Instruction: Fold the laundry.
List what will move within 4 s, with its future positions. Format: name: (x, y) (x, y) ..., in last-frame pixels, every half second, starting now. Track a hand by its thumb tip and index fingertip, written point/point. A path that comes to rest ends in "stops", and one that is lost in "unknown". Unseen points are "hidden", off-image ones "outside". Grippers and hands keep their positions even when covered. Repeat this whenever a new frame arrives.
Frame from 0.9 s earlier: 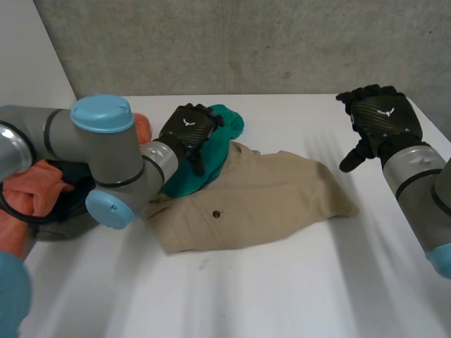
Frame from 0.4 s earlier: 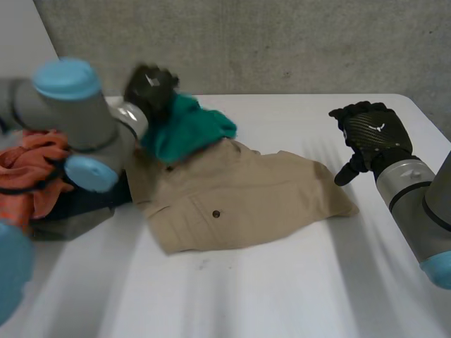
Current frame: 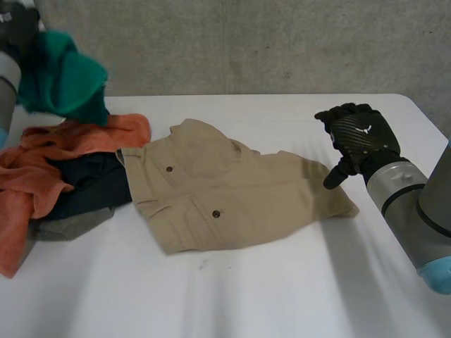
green towel: (62, 77) (68, 144) stops
khaki shorts: (229, 190) (229, 190) (231, 199) (233, 207) (233, 213) (231, 214) (232, 196) (233, 177) (234, 166)
left robot hand: (30, 61)/(39, 18) (122, 192)/(146, 121) (189, 207)/(229, 139) (256, 222)/(312, 156) (248, 239)/(304, 177) (125, 260)/(161, 201) (133, 206)/(158, 159) (141, 153)/(155, 118) (146, 120)/(154, 93)
right robot hand: (327, 185)/(316, 116) (335, 193)/(320, 126) (352, 192)/(338, 126) (370, 191)/(356, 127) (356, 219)/(338, 161) (294, 291)/(267, 247) (313, 229)/(289, 190) (332, 166)/(312, 133) (343, 129)/(325, 99)

